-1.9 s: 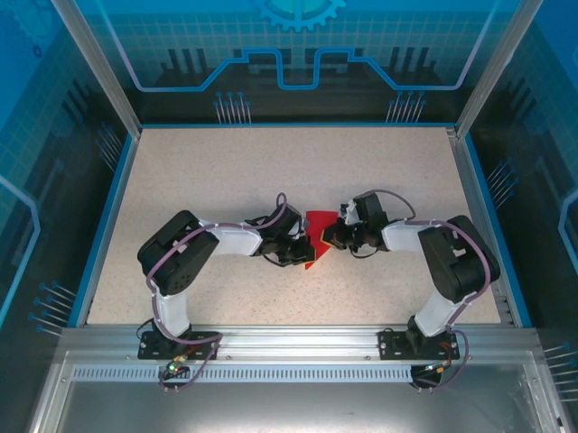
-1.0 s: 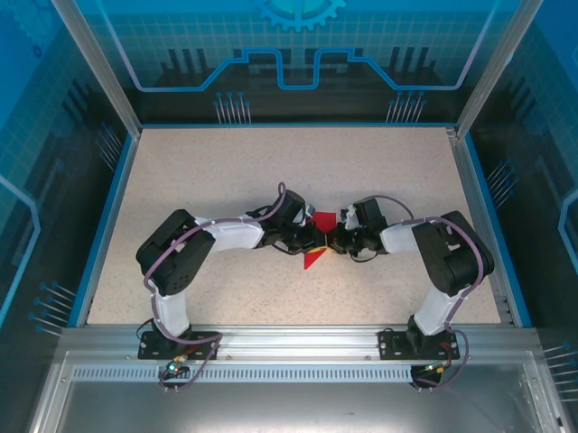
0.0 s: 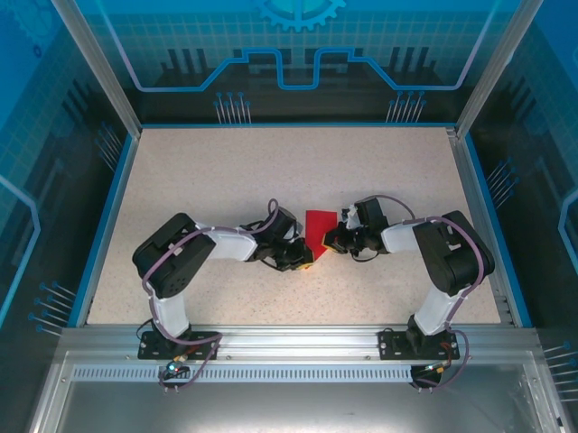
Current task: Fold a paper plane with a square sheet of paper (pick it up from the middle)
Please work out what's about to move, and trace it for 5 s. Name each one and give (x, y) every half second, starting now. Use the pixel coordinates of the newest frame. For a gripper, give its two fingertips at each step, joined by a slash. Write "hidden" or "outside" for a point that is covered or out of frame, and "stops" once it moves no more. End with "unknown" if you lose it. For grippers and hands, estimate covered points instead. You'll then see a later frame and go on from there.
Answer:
left gripper: (312, 264)/(313, 261) (316, 251)/(318, 248) (317, 245)/(319, 241) (314, 247)/(316, 243) (316, 250)/(317, 246) (324, 250)/(325, 246) (334, 246)/(334, 240) (333, 246)/(332, 241) (332, 247)/(332, 242) (328, 250)/(328, 245) (313, 260)/(314, 256)
right gripper: (322, 243)/(324, 246) (334, 231)/(336, 234) (340, 227)/(341, 231) (335, 233)/(336, 237) (328, 235)/(329, 239) (327, 235)/(329, 239) (327, 235)/(329, 239) (327, 235)/(329, 239) (327, 235)/(329, 239) (330, 232)/(332, 236) (334, 226)/(336, 230)

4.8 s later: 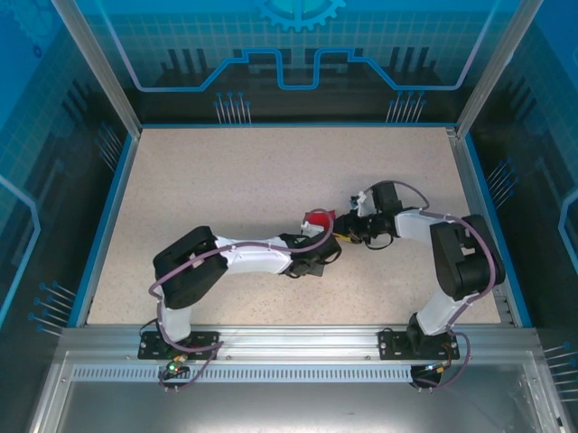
left gripper: (325, 253)/(325, 247) (305, 265)/(307, 261) (304, 267)/(306, 263) (313, 265)/(315, 261) (318, 259)/(319, 254) (317, 257)/(317, 252) (316, 257)/(316, 252) (310, 262)/(311, 257) (305, 266)/(307, 261) stops
right gripper: (331, 231)/(333, 235) (328, 229)/(329, 233) (313, 236)/(315, 240) (310, 234)/(312, 238) (311, 235)/(312, 238) (311, 235)/(312, 238) (311, 235)/(312, 238) (318, 228)/(320, 231) (320, 226)/(322, 230) (315, 231)/(316, 235) (309, 236)/(311, 240)

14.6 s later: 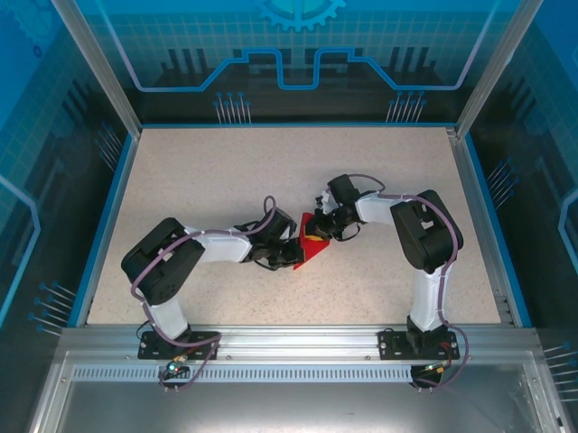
right gripper: (304, 234)/(306, 237) (304, 234)/(306, 237) (304, 234)/(306, 237) (304, 234)/(306, 237) (303, 234)/(305, 237) (303, 238)/(305, 241) (303, 242)/(305, 245) (305, 240)/(307, 243) (313, 230)/(314, 234) (314, 222)/(315, 226) (313, 221)/(315, 224)

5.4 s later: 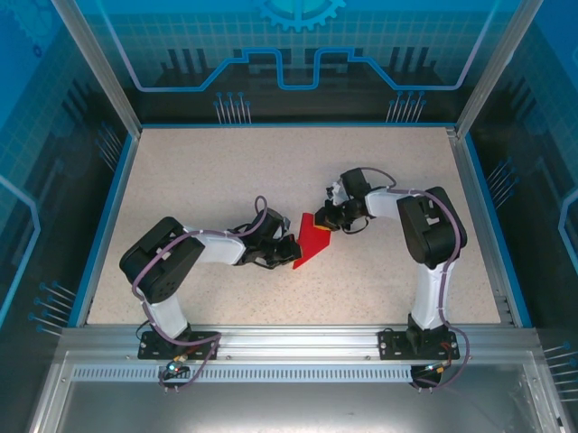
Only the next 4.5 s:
right gripper: (313, 224)/(315, 227) (320, 216)/(322, 219) (323, 211)/(325, 215) (332, 200)/(334, 204) (310, 232)/(312, 235) (307, 238)/(309, 242) (305, 241)/(307, 245) (307, 234)/(309, 237) (310, 227)/(312, 231) (320, 214)/(322, 218)

